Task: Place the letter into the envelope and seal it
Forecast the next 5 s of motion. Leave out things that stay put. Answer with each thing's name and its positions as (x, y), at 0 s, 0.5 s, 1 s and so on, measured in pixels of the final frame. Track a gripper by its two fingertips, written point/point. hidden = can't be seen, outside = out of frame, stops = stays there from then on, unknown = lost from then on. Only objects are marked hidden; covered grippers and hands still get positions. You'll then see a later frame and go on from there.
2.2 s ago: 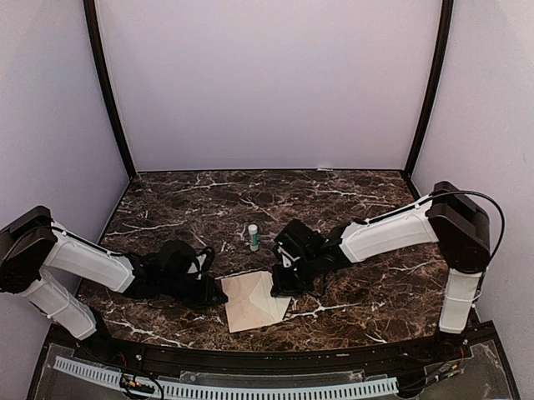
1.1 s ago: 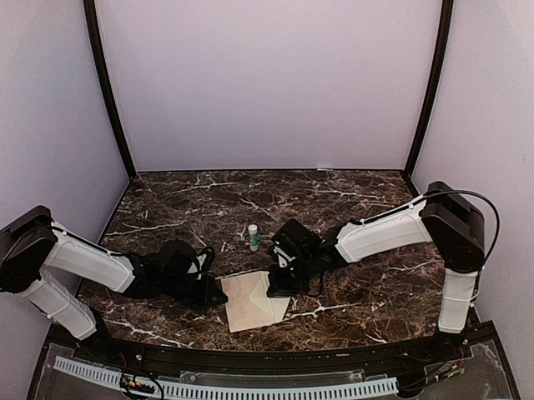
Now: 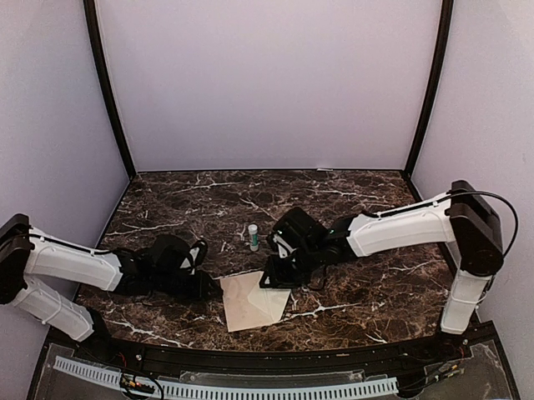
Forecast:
green and white glue stick: (254, 238) (254, 238) (254, 238) (252, 238) (254, 224) (264, 198) (266, 192) (268, 192) (270, 194) (277, 198) (289, 196)
small white glue cap: (253, 228) hidden hidden hidden hidden (251, 205) (250, 198) (251, 199) (252, 204) (246, 212) (222, 223)
robot's left gripper: (216, 293)/(222, 292) (180, 230)/(203, 226) (156, 209)/(181, 209) (152, 210)/(178, 210) (153, 211)/(177, 210) (209, 208)/(214, 205) (252, 209)/(251, 207) (256, 202)/(254, 200) (256, 199)/(255, 197) (253, 208)/(252, 206) (200, 216)/(205, 213)
robot's right gripper: (261, 285)/(271, 285) (257, 237)/(284, 235) (246, 230)/(270, 226) (244, 236)/(260, 232) (253, 237)/(260, 236) (267, 190)/(270, 192) (273, 185)/(273, 187) (272, 187)/(272, 189) (270, 189)/(271, 191) (284, 190)/(285, 192) (295, 195)/(297, 197)

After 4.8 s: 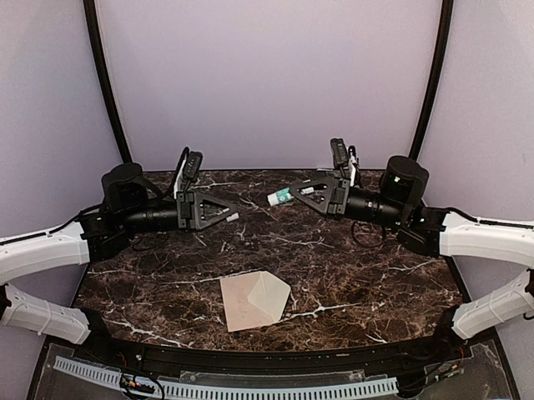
green and white glue stick: (288, 193) (291, 201) (294, 208) (291, 207) (278, 203) (271, 202) (270, 202) (266, 226) (259, 267) (254, 277) (253, 264)
small white glue cap: (231, 217) (204, 237) (177, 257) (166, 266) stops
robot's left gripper: (235, 208)/(235, 207) (170, 257)/(176, 256) (161, 262)/(172, 262) (151, 244)/(174, 244) (215, 200)/(224, 198) (258, 213)/(257, 212) (260, 207)/(259, 207) (255, 224)/(256, 223) (245, 268)/(248, 267) (242, 279)/(244, 278) (239, 259)/(249, 256)
robot's right gripper: (291, 189)/(292, 191) (295, 206)/(298, 207) (296, 207)/(299, 208) (295, 207)/(299, 208) (278, 202)/(280, 202) (270, 201)/(272, 200) (270, 200)/(271, 199) (290, 201)/(301, 195) (266, 276)/(280, 248) (254, 292)/(259, 278) (252, 279)/(258, 272)

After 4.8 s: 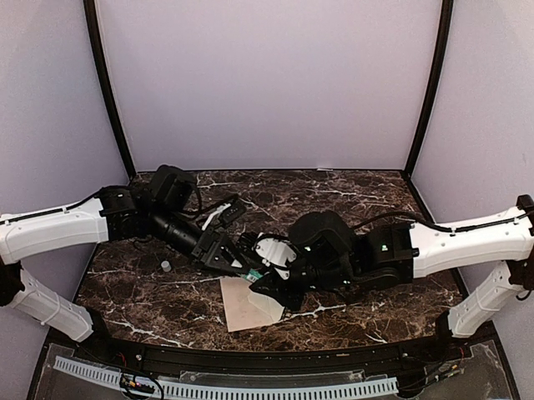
green and white glue stick: (255, 276) (251, 239) (245, 228) (245, 225) (243, 215) (241, 204) (238, 196) (235, 207) stops
robot's left gripper: (242, 273)/(248, 270) (222, 230)/(227, 234) (237, 221)/(238, 225) (247, 221)/(247, 223) (249, 220)/(249, 221) (249, 213)/(251, 214) (239, 190)/(241, 190) (237, 201)/(239, 201) stops
robot's right gripper: (253, 286)/(257, 278) (245, 253)/(251, 249) (237, 244)/(241, 241) (237, 241)/(240, 238) (238, 240)/(241, 237) (247, 241)/(257, 232) (272, 228)/(291, 221) (244, 247)/(260, 240) (228, 237)/(241, 231) (228, 233)/(237, 230) (230, 231)/(240, 228)

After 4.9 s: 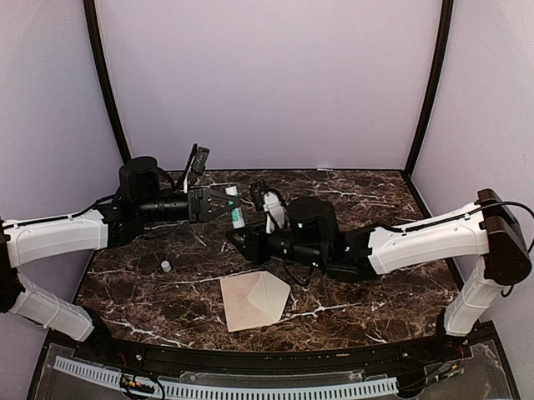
green and white glue stick: (235, 207) (236, 208) (238, 207) (241, 206) (238, 209) (238, 212) (238, 213) (243, 216) (240, 212) (234, 206) (230, 210)
robot's left gripper: (237, 202)/(239, 203) (238, 204)/(240, 204) (241, 203)/(241, 203) (243, 200)/(242, 202) (240, 204)/(241, 204) (239, 209)/(241, 209) (239, 210)/(242, 210) (244, 211)/(245, 212) (251, 222)/(249, 224) (242, 203)/(243, 205) (231, 205)/(235, 206)
robot's right gripper: (228, 233)/(238, 229) (232, 230)/(238, 228) (236, 231)/(241, 229) (242, 232)/(243, 231) (252, 223)/(264, 219) (240, 228)/(254, 223) (237, 230)/(246, 226) (242, 231)/(247, 229) (247, 243)/(247, 242) (262, 226)/(266, 222) (238, 225)/(256, 221)

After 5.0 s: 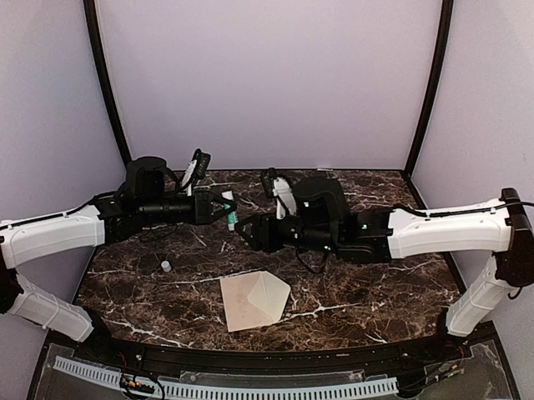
green and white glue stick: (230, 211) (231, 213) (232, 215) (238, 216) (241, 222) (234, 210) (226, 205) (224, 207) stops
robot's left gripper: (231, 206)/(235, 206) (232, 209)/(236, 209) (233, 211)/(237, 211) (242, 212)/(244, 213) (250, 221)/(248, 223) (246, 211)/(245, 214) (225, 195)/(229, 195) (227, 203)/(231, 203) (227, 203)/(231, 203) (228, 204)/(231, 203) (234, 199)/(233, 200)
robot's right gripper: (237, 226)/(255, 222) (230, 237)/(245, 232) (231, 232)/(238, 229) (236, 234)/(241, 232) (233, 244)/(234, 242) (244, 232)/(249, 225) (248, 224)/(267, 222) (221, 235)/(241, 233) (214, 227)/(227, 226) (220, 224)/(226, 224) (218, 224)/(221, 223)

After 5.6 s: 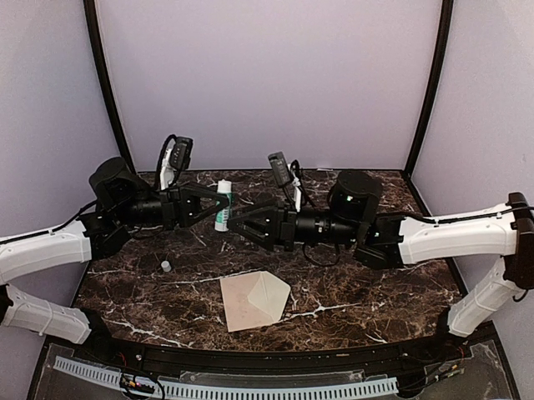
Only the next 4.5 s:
robot's left gripper: (230, 197)/(228, 200) (218, 196)/(222, 197) (219, 202)/(223, 202) (221, 203)/(225, 203) (233, 200)/(234, 202) (233, 204)/(229, 207) (221, 185)/(221, 188) (220, 197)/(224, 198) stops
robot's right gripper: (228, 223)/(234, 215) (225, 224)/(237, 222) (210, 225)/(225, 224) (211, 227)/(219, 227) (221, 228)/(226, 227) (223, 237)/(224, 233) (244, 212)/(256, 204) (233, 227)/(254, 223) (211, 228)/(225, 224) (215, 226)/(223, 225)

